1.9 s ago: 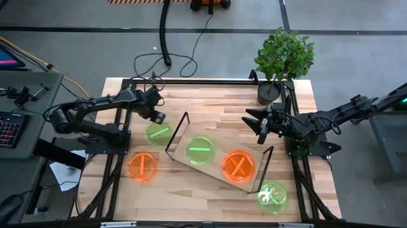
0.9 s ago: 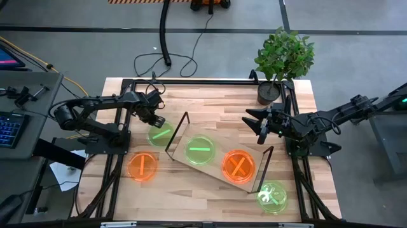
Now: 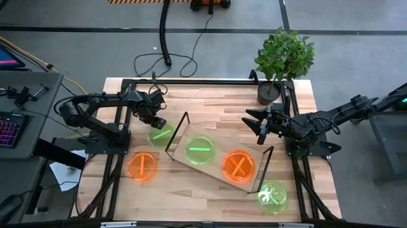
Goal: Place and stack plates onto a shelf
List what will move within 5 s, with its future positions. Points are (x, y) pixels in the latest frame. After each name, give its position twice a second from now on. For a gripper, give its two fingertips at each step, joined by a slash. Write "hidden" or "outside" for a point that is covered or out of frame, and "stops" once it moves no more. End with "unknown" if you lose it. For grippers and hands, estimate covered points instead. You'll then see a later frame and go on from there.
green translucent plate: (162, 134) (162, 133) (167, 104) (187, 119) (208, 133) (216, 143) (206, 147) (200, 149) stops
robot's left gripper: (151, 125)/(156, 128) (153, 125)/(153, 125) (150, 98)/(150, 98) (163, 71)/(163, 71) (199, 111)/(199, 111) (197, 131)/(197, 131) (193, 137)/(193, 137) (194, 133)/(194, 134) (193, 130)/(194, 134) (197, 111)/(199, 116) (180, 105)/(181, 110)

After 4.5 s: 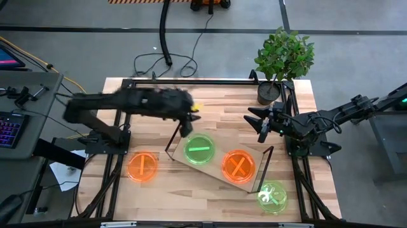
robot's left gripper: (197, 111)/(199, 116) (180, 105)/(181, 110) (178, 104)/(178, 109) (178, 104)/(178, 109) (172, 105)/(172, 111) (152, 142)/(152, 146) (143, 143)/(143, 148) (151, 140)/(149, 145) (145, 142)/(143, 146) (147, 146)/(144, 150) (149, 149)/(146, 153)

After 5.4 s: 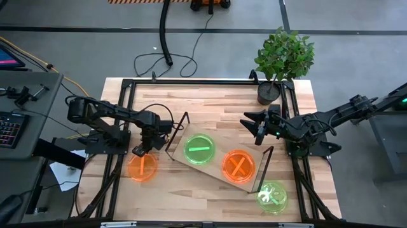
orange translucent plate: (142, 167) (138, 172) (137, 174) (137, 174) (137, 174) (137, 175) (137, 174) (142, 158) (152, 130) (182, 79) (221, 87)
robot's left gripper: (149, 151)/(146, 154) (147, 152)/(144, 156) (147, 152)/(144, 156) (144, 155)/(141, 158) (146, 157)/(143, 160) (144, 160)/(141, 163) (143, 161)/(143, 161) (146, 154)/(146, 154) (149, 118)/(149, 118) (164, 63)/(164, 63) (209, 78)/(209, 78)
robot's right gripper: (241, 120)/(244, 114) (241, 120)/(244, 114) (241, 120)/(244, 114) (241, 119)/(244, 114) (241, 120)/(244, 114) (241, 120)/(244, 114) (241, 121)/(244, 115) (241, 121)/(244, 115) (241, 121)/(244, 115) (244, 119)/(247, 112) (251, 116)/(253, 109)

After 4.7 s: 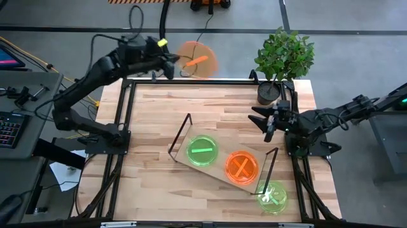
green translucent plate: (202, 150) (202, 150) (202, 150) (202, 150) (202, 150) (202, 150) (202, 150) (202, 150) (198, 147) (181, 137) (179, 135)
orange translucent plate: (196, 60) (238, 104) (242, 162) (242, 164) (242, 166) (242, 167) (242, 167) (242, 167) (237, 164) (220, 150) (218, 149)
wooden shelf with black handles: (221, 158) (221, 158) (221, 158) (221, 158) (221, 158) (221, 158) (221, 158) (221, 158) (217, 155) (201, 143) (198, 142)
green translucent plate: (202, 151) (202, 151) (202, 151) (202, 151) (202, 151) (202, 151) (202, 151) (202, 151) (198, 149) (181, 137) (179, 136)
orange translucent plate: (242, 168) (242, 168) (242, 168) (242, 168) (242, 168) (242, 168) (242, 168) (242, 168) (237, 165) (220, 151) (218, 149)
robot's left gripper: (178, 57)/(178, 57) (221, 98)/(221, 98) (228, 151)/(228, 151) (229, 156)/(229, 156) (229, 152)/(231, 155) (228, 120)/(230, 125) (192, 87)/(193, 91) (170, 87)/(170, 88) (167, 89)/(167, 89) (149, 86)/(149, 86) (152, 86)/(152, 86)
robot's right gripper: (248, 116)/(251, 109) (253, 118)/(255, 109) (263, 112)/(264, 103) (261, 112)/(263, 103) (261, 111)/(263, 103) (256, 122)/(256, 113) (259, 153)/(258, 148) (289, 188)/(289, 188) (269, 177)/(269, 177) (242, 153)/(242, 153) (277, 175)/(277, 175)

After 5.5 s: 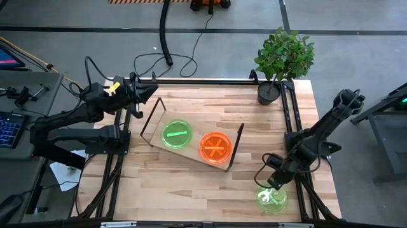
green translucent plate: (272, 197) (272, 197) (271, 198) (266, 204) (260, 210) (260, 210) (259, 210) (258, 210) (255, 211) (238, 192) (205, 127)
robot's left gripper: (158, 85)/(158, 85) (168, 90)/(168, 90) (183, 97)/(183, 97) (178, 91)/(178, 91) (175, 85)/(175, 85) (175, 88)/(175, 88) (175, 88)/(175, 88) (175, 88)/(175, 88) (175, 87)/(175, 87) (173, 83)/(173, 83) (165, 65)/(165, 65)
robot's right gripper: (275, 183)/(277, 181) (275, 184)/(279, 178) (276, 186)/(278, 182) (274, 193)/(274, 193) (267, 197)/(267, 197) (268, 195)/(270, 191) (263, 199)/(265, 195) (264, 196)/(264, 196) (263, 197)/(263, 197) (250, 184)/(250, 184) (221, 124)/(221, 124)

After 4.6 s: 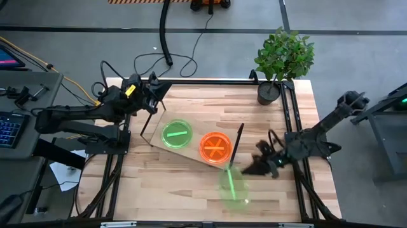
green translucent plate: (234, 187) (201, 125) (181, 119) (177, 128) (177, 132) stops
robot's left gripper: (173, 81)/(173, 81) (164, 64)/(164, 64) (164, 76)/(164, 76) (169, 89)/(169, 89) (172, 93)/(172, 93) (172, 93)/(172, 93) (171, 81)/(171, 81) (171, 80)/(171, 80) (177, 102)/(177, 102) (174, 155)/(174, 155) (168, 155)/(168, 155)
robot's right gripper: (243, 174)/(243, 174) (216, 116)/(216, 116) (194, 113)/(194, 113) (188, 118)/(188, 118) (184, 121)/(187, 120) (193, 117)/(196, 111) (225, 159)/(225, 159) (235, 187)/(235, 187) (226, 175)/(226, 175) (225, 173)/(225, 173) (229, 164)/(229, 164)

